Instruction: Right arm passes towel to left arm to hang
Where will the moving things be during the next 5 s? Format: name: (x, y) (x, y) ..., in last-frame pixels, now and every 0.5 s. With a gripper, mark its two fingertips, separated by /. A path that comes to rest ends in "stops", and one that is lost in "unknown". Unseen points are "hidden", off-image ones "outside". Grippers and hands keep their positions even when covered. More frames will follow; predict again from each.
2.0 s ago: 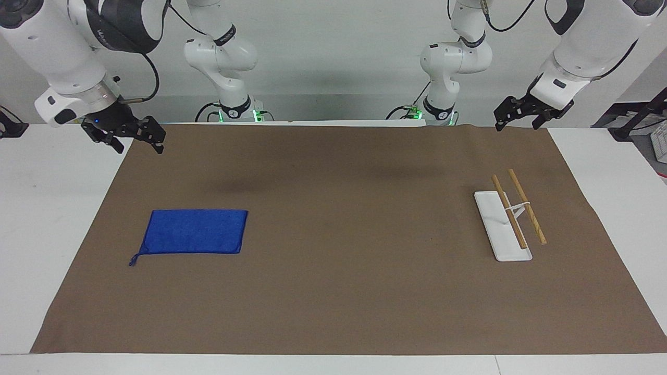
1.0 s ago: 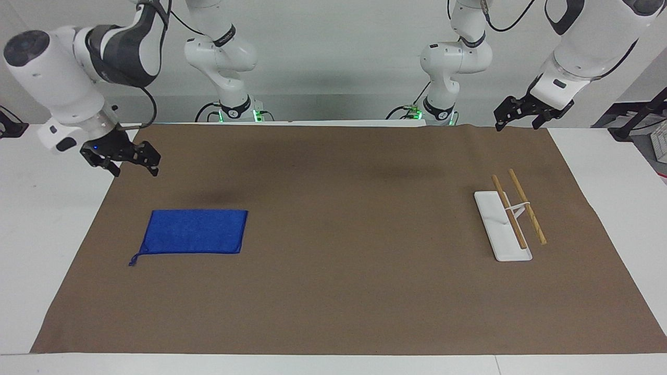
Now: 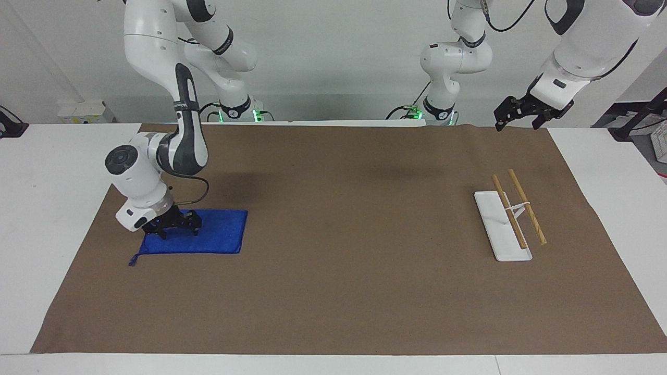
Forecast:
blue towel: (195, 231) (196, 232) (199, 232) (220, 226) (276, 201) (358, 184) (404, 170) (414, 165) stops
robot's left gripper: (500, 128)/(534, 126) (500, 128)/(534, 126) (500, 128)/(534, 126) (497, 141)/(524, 131) (478, 163)/(483, 143) (457, 172)/(449, 149) (434, 173)/(423, 150) (438, 179)/(423, 157) (433, 194)/(423, 180) (426, 190)/(426, 189) (427, 190)/(427, 189)
robot's right gripper: (167, 239)/(196, 235) (171, 240)/(195, 237) (182, 237)/(187, 237) (201, 220)/(206, 220) (277, 193)/(281, 195) (353, 176)/(355, 179) (403, 161)/(405, 163) (409, 159)/(411, 161) stops

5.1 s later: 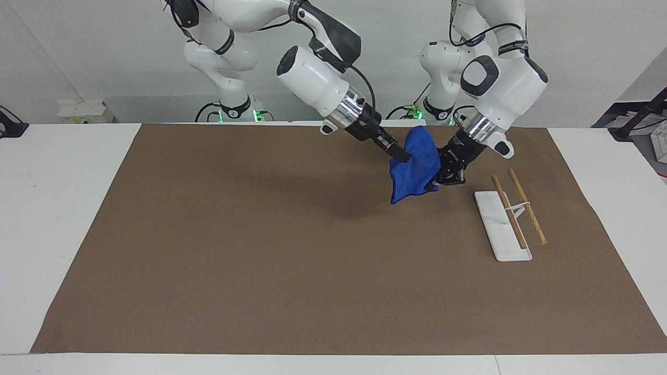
blue towel: (415, 165) (423, 185) (449, 211) (491, 212) (521, 213) (534, 219) (540, 218) (538, 217) (539, 215) (535, 216) (518, 224)
robot's left gripper: (427, 190)/(427, 189) (430, 190)/(430, 190) (459, 200)/(459, 200) (510, 206)/(510, 206) (553, 208)/(553, 207) (579, 212)/(578, 211) (583, 213)/(583, 212) (581, 207)/(581, 207) (586, 204)/(585, 204) (591, 206)/(586, 201) (605, 200)/(600, 186)
robot's right gripper: (408, 159)/(411, 161) (399, 154)/(412, 164) (341, 180)/(364, 181) (197, 187)/(230, 187) (143, 155)/(178, 156) (148, 164)/(181, 166) (137, 165)/(175, 168) stops

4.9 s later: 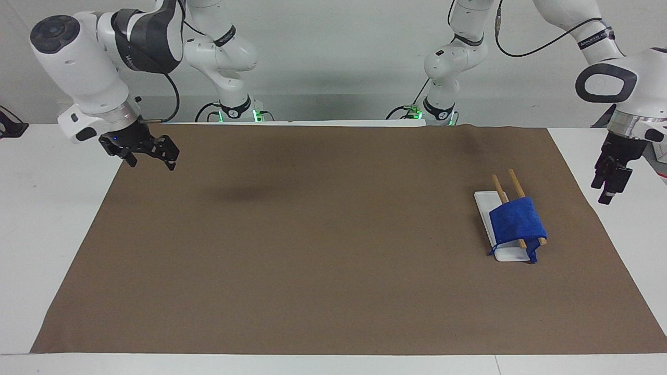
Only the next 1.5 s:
robot's left gripper: (606, 202)/(598, 188) (573, 182)/(585, 166) (512, 146)/(542, 137) (498, 138)/(532, 135)

